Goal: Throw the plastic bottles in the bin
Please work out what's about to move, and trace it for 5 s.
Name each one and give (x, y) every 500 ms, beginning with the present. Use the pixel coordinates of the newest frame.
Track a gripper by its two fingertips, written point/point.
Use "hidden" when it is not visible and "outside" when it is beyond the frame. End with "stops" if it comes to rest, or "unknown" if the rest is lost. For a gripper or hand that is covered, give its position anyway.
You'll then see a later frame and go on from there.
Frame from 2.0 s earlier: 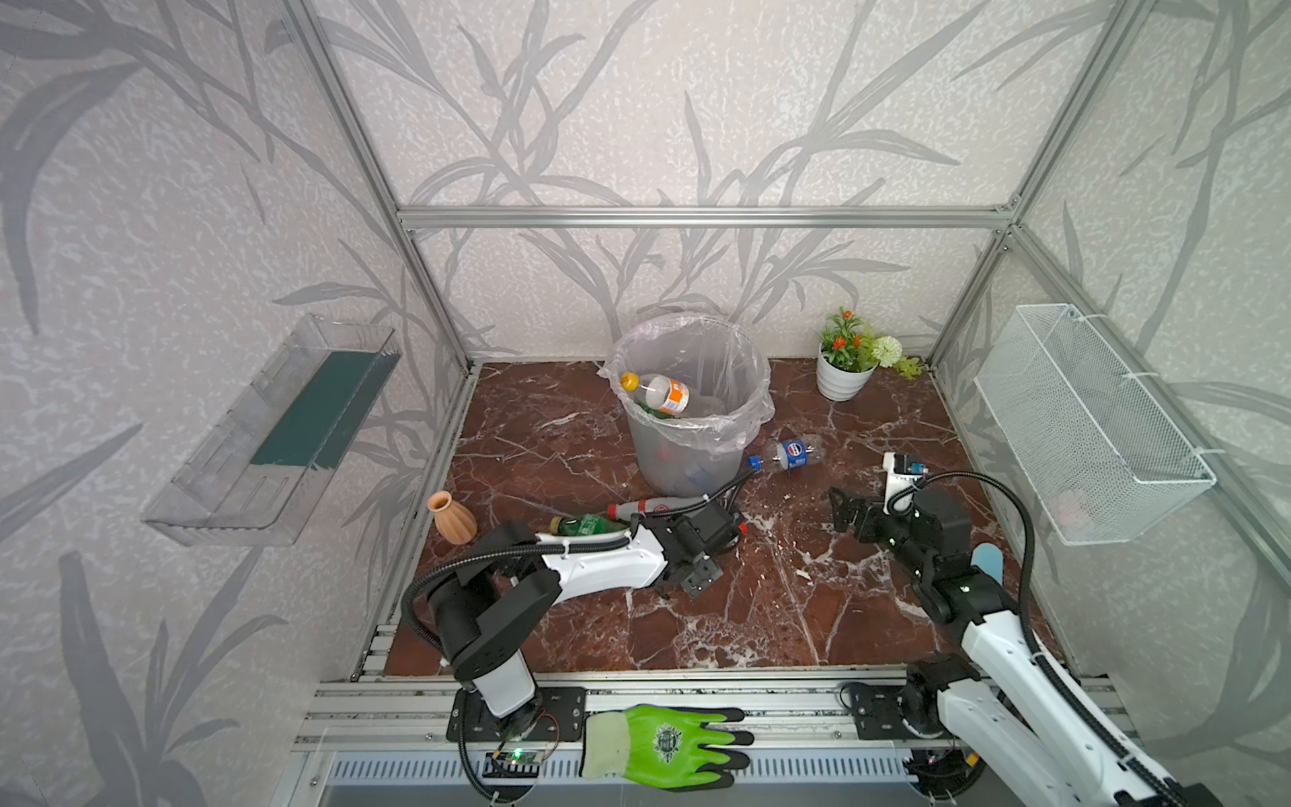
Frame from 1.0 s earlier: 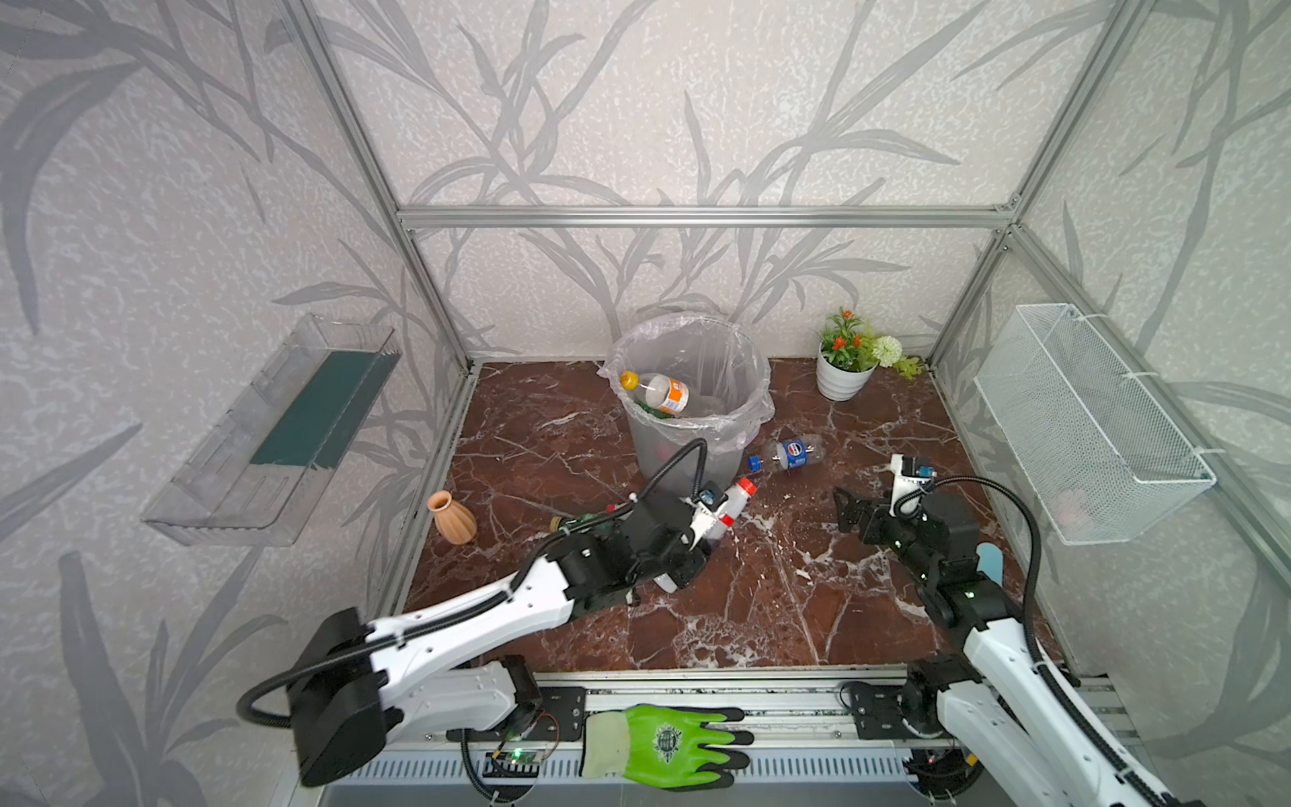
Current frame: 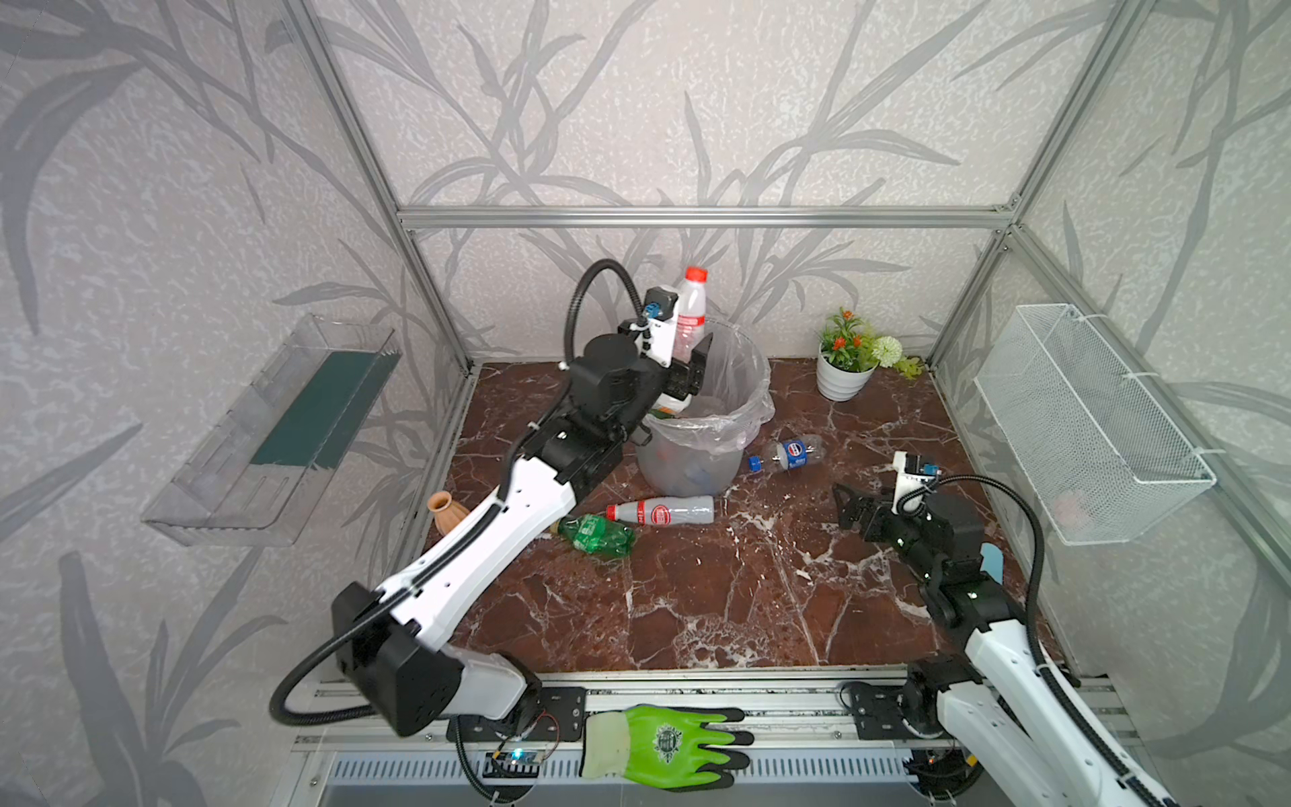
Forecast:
white bottle with red cap: (686, 333) (706, 410) (706, 410) (706, 410) (708, 408) (716, 399) stops
clear bottle with red label: (664, 510) (664, 510) (664, 510) (664, 510) (666, 510) (679, 513) (701, 524) (696, 502) (682, 464) (627, 400) (653, 379)
left gripper: (672, 337)/(710, 337) (641, 381)/(682, 373) (607, 480)/(635, 478) (639, 502)/(662, 518) (661, 511)/(682, 534) (681, 514)/(695, 541) (704, 518)/(713, 550) (686, 502)/(708, 525) (654, 476)/(694, 488) (603, 401)/(659, 401) (633, 370)/(678, 367)

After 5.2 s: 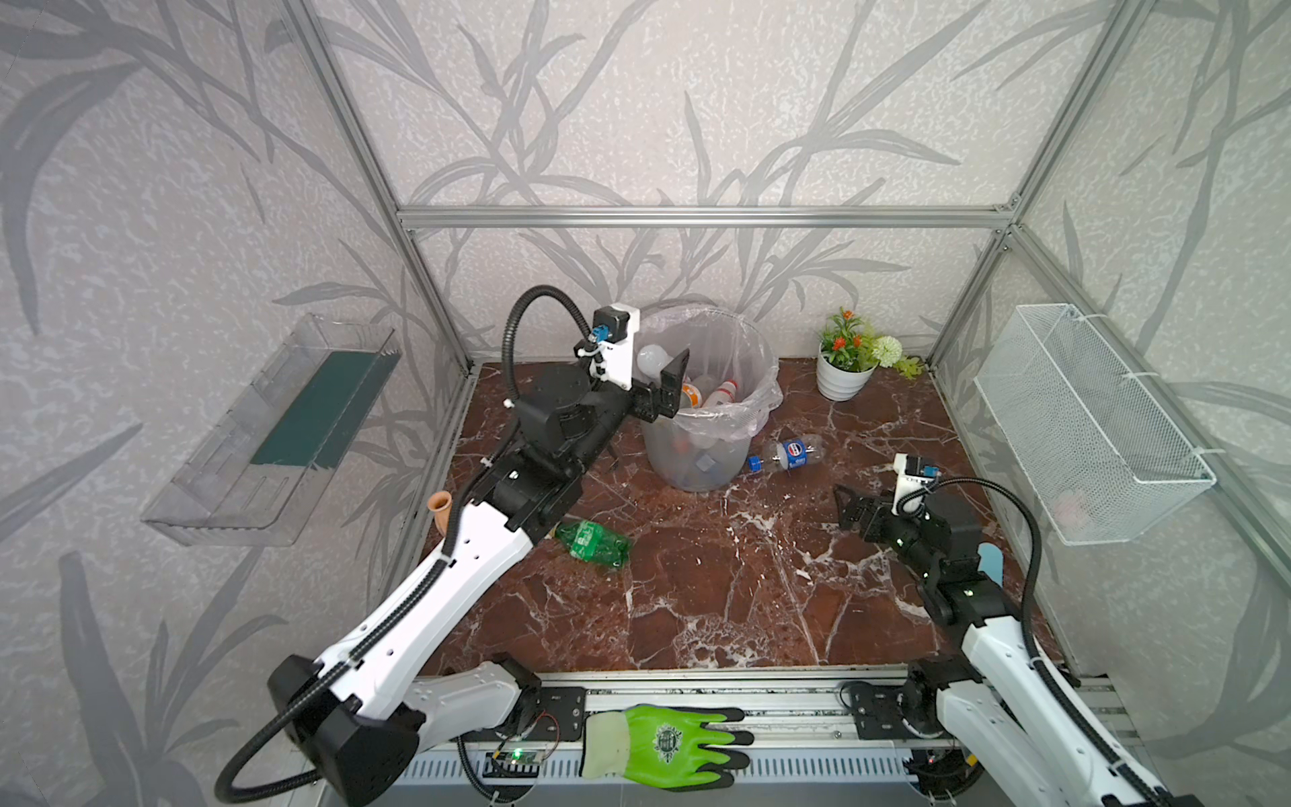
clear bottle with blue label: (787, 454) (787, 454) (787, 454) (787, 454) (789, 453) (803, 455) (820, 454) (827, 379) (759, 360) (720, 374) (726, 375)
left gripper: (645, 357)/(686, 353) (588, 446)/(623, 441) (540, 502)/(579, 493) (538, 516)/(572, 510) (540, 521)/(572, 515) (539, 524)/(572, 518) (539, 525)/(571, 518) (537, 529)/(569, 523) (538, 532)/(571, 526) (549, 530)/(584, 535) (563, 528)/(597, 545)
right gripper: (841, 525)/(837, 486) (834, 515)/(833, 482) (820, 481)/(828, 457) (793, 465)/(801, 440) (791, 463)/(790, 434) (799, 462)/(805, 440) (807, 460)/(831, 447) (806, 385)/(839, 377) (782, 360)/(794, 340) (807, 419)/(807, 390) (844, 484)/(848, 456)

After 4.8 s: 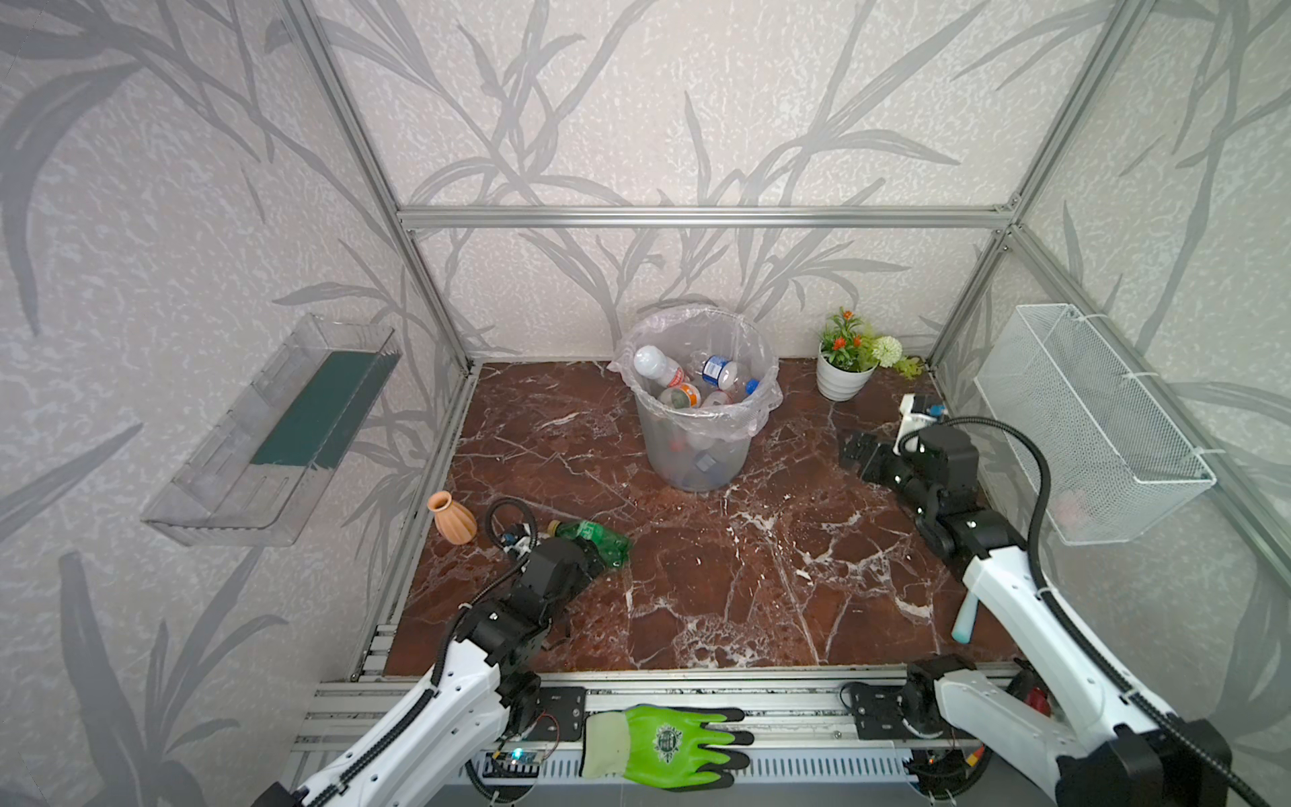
green bottle: (593, 541) (593, 541) (593, 541) (597, 539) (607, 533) (573, 468) (570, 344) (696, 384) (705, 387) stops
left gripper: (559, 529)/(593, 543) (567, 527)/(601, 547) (581, 516)/(597, 553) (599, 513)/(593, 553) (609, 510)/(599, 549) (560, 461)/(579, 477) (548, 351)/(585, 342) (656, 354)/(684, 361) (629, 390)/(655, 388) (600, 442)/(625, 444) (574, 479)/(599, 486)
right gripper: (843, 464)/(847, 436) (845, 506)/(849, 478) (847, 506)/(853, 478) (853, 510)/(859, 480) (857, 514)/(865, 484) (862, 513)/(870, 483) (863, 512)/(871, 482) (863, 512)/(871, 482) (862, 512)/(866, 482) (851, 507)/(854, 477) (840, 504)/(841, 473)

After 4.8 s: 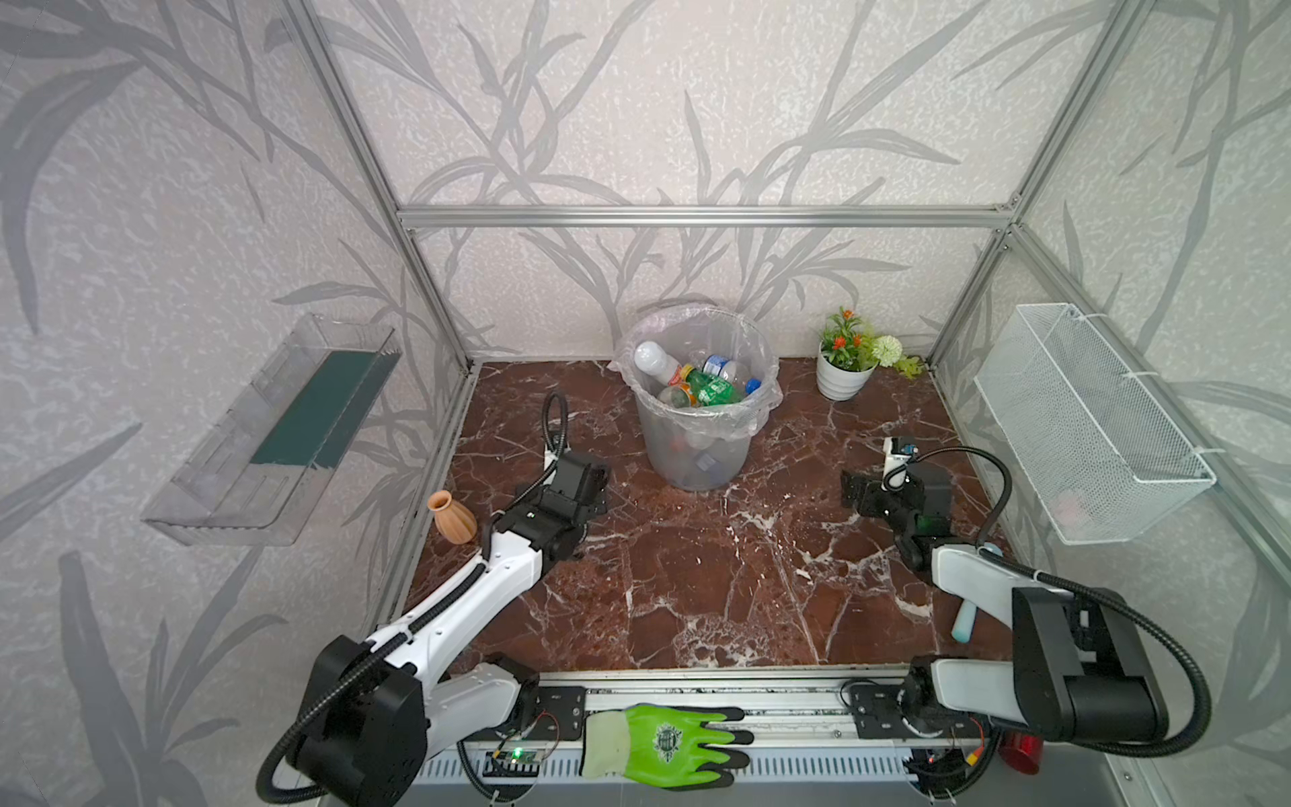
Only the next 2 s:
left gripper: (583, 476)/(607, 484) (560, 482)/(587, 488) (543, 485)/(571, 488) (538, 483)/(564, 480) (537, 482)/(563, 478)

